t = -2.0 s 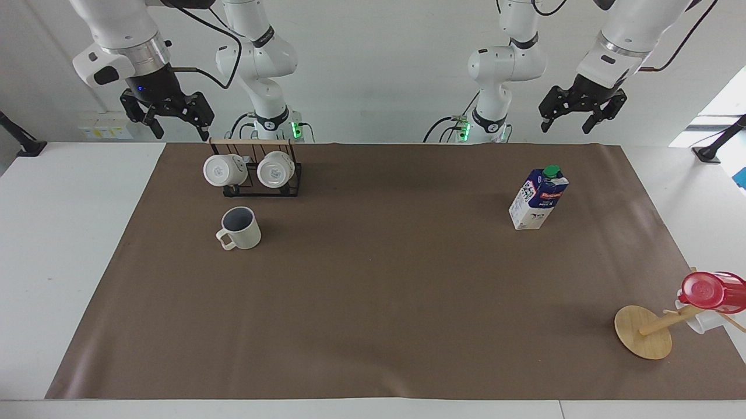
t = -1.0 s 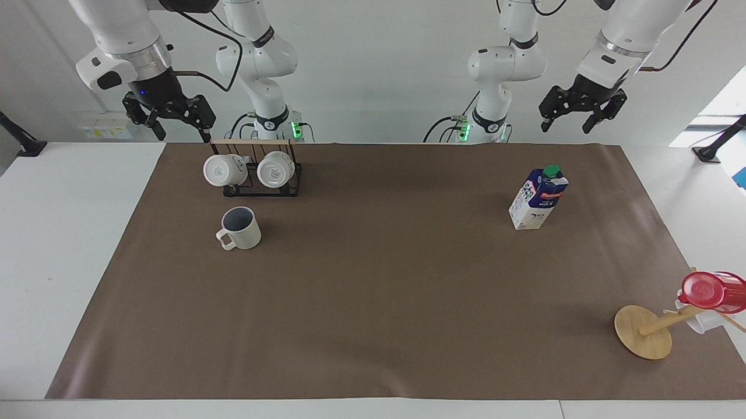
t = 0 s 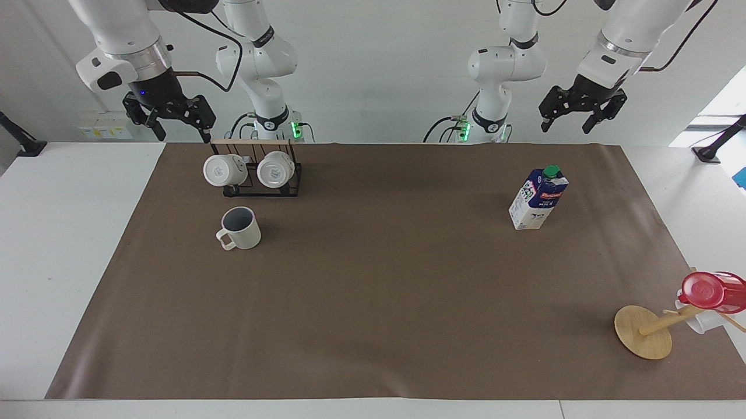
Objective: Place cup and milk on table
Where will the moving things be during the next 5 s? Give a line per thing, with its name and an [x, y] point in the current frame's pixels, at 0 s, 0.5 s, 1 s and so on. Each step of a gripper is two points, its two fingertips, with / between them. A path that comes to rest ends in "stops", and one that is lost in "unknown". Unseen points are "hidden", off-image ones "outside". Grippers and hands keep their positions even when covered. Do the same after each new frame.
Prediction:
robot's right gripper: [163, 137]/[205, 140] [164, 138]/[206, 140] [158, 129]/[201, 132] [158, 128]/[200, 130] [158, 128]/[200, 130] [158, 128]/[200, 130] [158, 128]/[200, 130] [158, 128]/[200, 130] [157, 128]/[200, 130] [173, 150]/[215, 151] [206, 197]/[244, 196]

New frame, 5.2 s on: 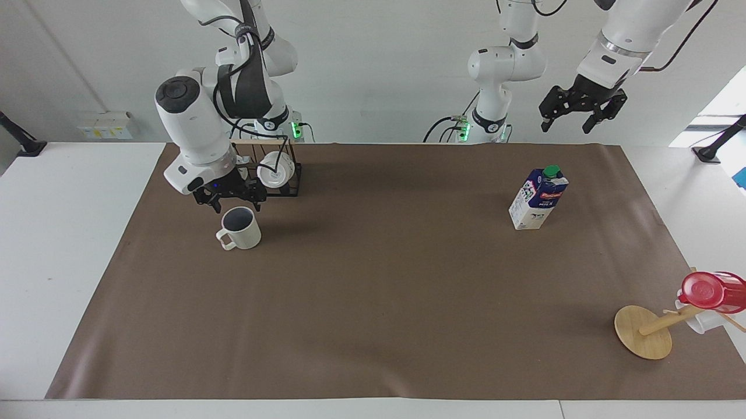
white mug with dark interior: [240, 228] [240, 228] [240, 228] [240, 228] [240, 228] [239, 234] [237, 242] [238, 239] [281, 230] [320, 220] [348, 213]
robot's right gripper: [219, 210]/[256, 208] [228, 222]/[262, 221] [232, 230]/[265, 229] [235, 230]/[268, 230] [243, 232]/[263, 232] [252, 232]/[254, 233] [250, 235]/[251, 235] [251, 232]/[253, 232] [297, 223]/[299, 223] [333, 215]/[335, 215] [363, 210]/[365, 211]

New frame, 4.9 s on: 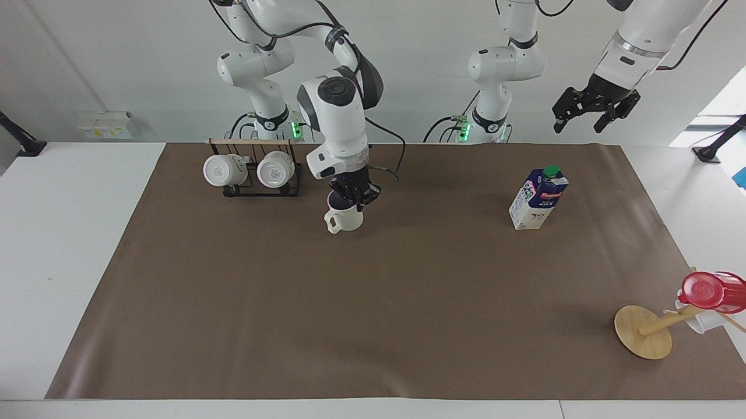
white mug with dark interior: [344, 213] [359, 217] [362, 222] stops
blue and white milk carton: [537, 198] [537, 198] [537, 198] [537, 198] [537, 198] [537, 198] [537, 198] [537, 198] [533, 195] [490, 194] [437, 204]
robot's left gripper: [561, 130]/[598, 129] [557, 130]/[595, 129] [551, 141]/[588, 141] [541, 164]/[577, 165] [537, 172]/[572, 174] [535, 180]/[569, 181] [534, 181]/[567, 183] [538, 184]/[560, 185] [539, 179]/[558, 179] [492, 176]/[511, 175] [437, 188]/[454, 185]
robot's right gripper: [357, 210]/[359, 210] [375, 219]/[377, 219] [376, 221]/[377, 222] [377, 223]/[378, 223] [368, 222]/[384, 227] [340, 211]/[373, 217] [294, 199]/[330, 204] [211, 173]/[249, 178] [163, 155]/[202, 159] [151, 137]/[193, 141] [154, 139]/[196, 142]

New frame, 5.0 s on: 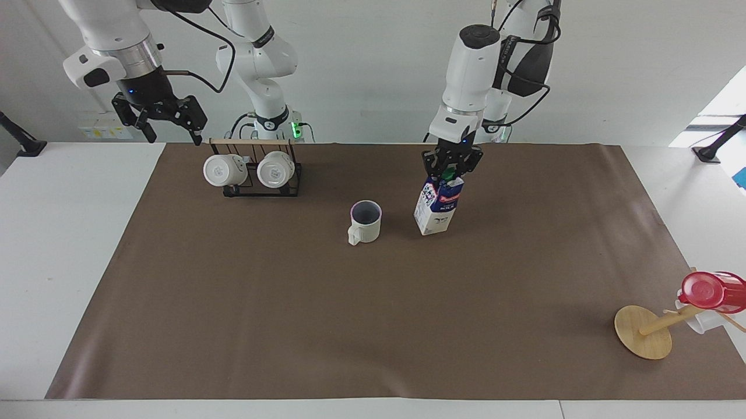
blue and white milk carton: [438, 204] [422, 214] stops
robot's left gripper: [440, 187]/[457, 184] [419, 201]/[436, 198] [414, 200]/[432, 198] [408, 198]/[439, 196] [424, 182]/[460, 177] [483, 163]/[522, 158] [524, 144]/[565, 144] [534, 142]/[574, 141] [548, 141]/[587, 139] [553, 141]/[592, 140] [556, 140]/[595, 140]

